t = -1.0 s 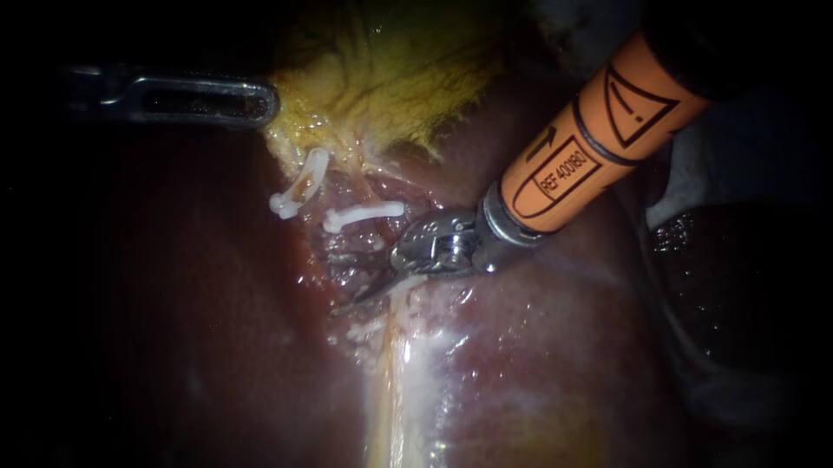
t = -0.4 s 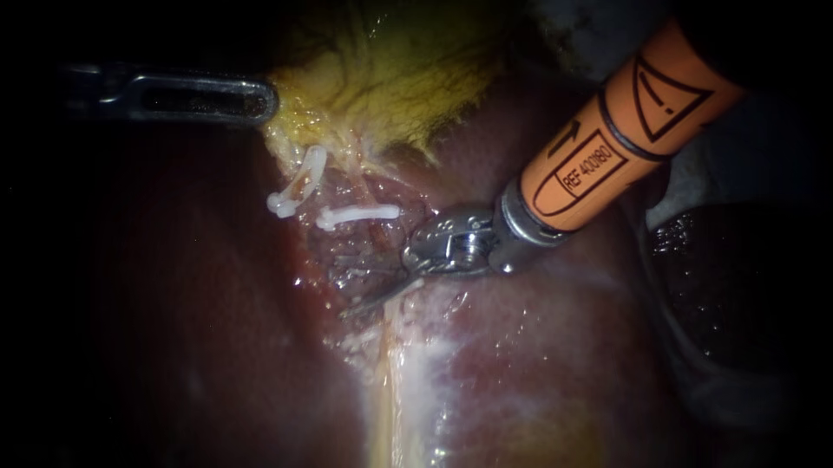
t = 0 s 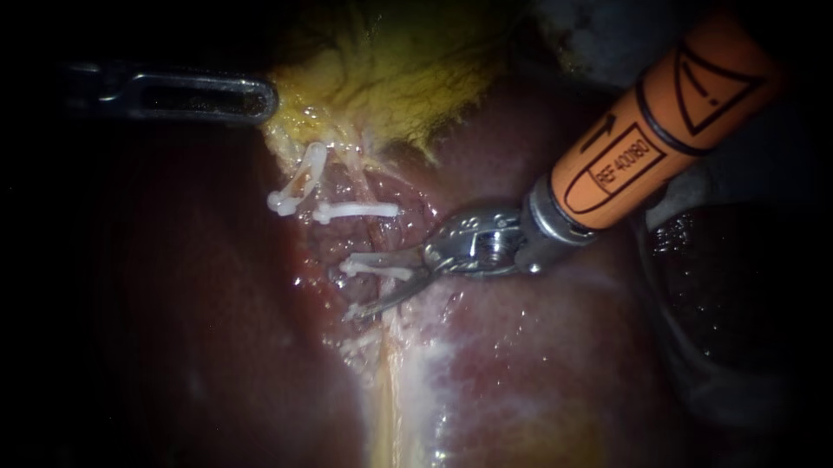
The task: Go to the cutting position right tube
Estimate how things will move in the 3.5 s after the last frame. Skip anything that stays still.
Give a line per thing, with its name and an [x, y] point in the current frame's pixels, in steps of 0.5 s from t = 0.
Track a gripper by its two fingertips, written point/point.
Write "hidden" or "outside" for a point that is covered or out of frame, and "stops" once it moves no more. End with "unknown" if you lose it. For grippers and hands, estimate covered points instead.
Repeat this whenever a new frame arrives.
thin pale pink tube: [388, 291] [377, 291] stops
right gripper: [350, 257]/[353, 316] [376, 257]/[387, 319] [397, 250]/[407, 307] [387, 230]/[402, 289] [376, 232]/[391, 277] [346, 245]/[368, 282] [310, 248]/[335, 281] [301, 247]/[328, 278]

